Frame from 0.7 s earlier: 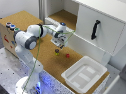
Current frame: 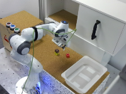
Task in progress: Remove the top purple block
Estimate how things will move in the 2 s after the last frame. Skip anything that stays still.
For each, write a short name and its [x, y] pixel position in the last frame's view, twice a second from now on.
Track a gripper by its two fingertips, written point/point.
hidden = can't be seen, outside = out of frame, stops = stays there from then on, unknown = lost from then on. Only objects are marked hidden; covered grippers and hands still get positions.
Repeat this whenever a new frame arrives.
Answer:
gripper: [65, 48]/[59, 44] [65, 53]/[60, 49] [63, 53]/[60, 51] [61, 51]/[60, 51] [55, 46]/[55, 46]

